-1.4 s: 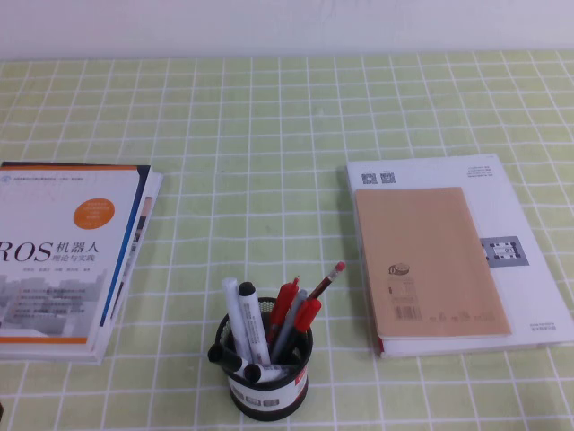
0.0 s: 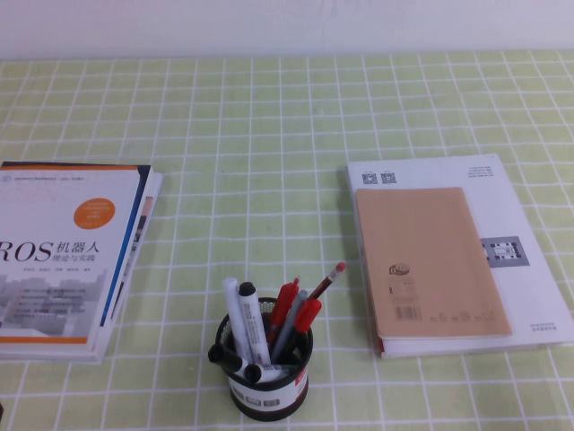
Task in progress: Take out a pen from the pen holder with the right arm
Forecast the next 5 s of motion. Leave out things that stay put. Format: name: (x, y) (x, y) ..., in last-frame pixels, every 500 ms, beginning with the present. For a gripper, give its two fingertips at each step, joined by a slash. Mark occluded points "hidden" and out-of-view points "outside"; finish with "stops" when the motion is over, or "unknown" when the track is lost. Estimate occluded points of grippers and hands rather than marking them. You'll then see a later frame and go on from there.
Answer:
red pencil with eraser: (299, 314) (299, 314) (299, 314) (299, 314) (299, 314) (299, 314) (299, 314) (295, 310) (293, 307) (291, 312) (297, 293)
black robot gripper: outside outside (516, 314)/(531, 304) (447, 301)/(467, 290) (387, 263)/(432, 245) (343, 307)/(382, 285) (327, 274)/(368, 256) (311, 265)/(348, 249) (302, 260)/(332, 247) (299, 262)/(313, 253) (305, 237)/(319, 229)

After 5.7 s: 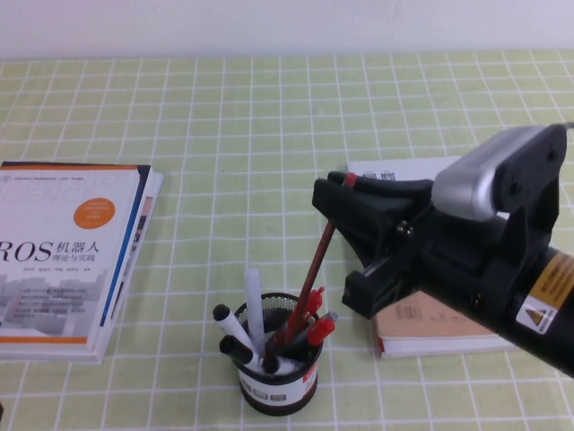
red pencil with eraser: (316, 265) (343, 174) (335, 215) (312, 236) (308, 255) (303, 263) (308, 260) stops
black robot gripper: (317, 189)/(331, 178) (324, 92)/(339, 82) (291, 116)/(302, 110) (274, 134)/(284, 130) (270, 154)/(282, 149) (276, 156)/(296, 150) (324, 148)/(345, 137) (449, 240)/(486, 201) (463, 244)/(496, 221) outside outside

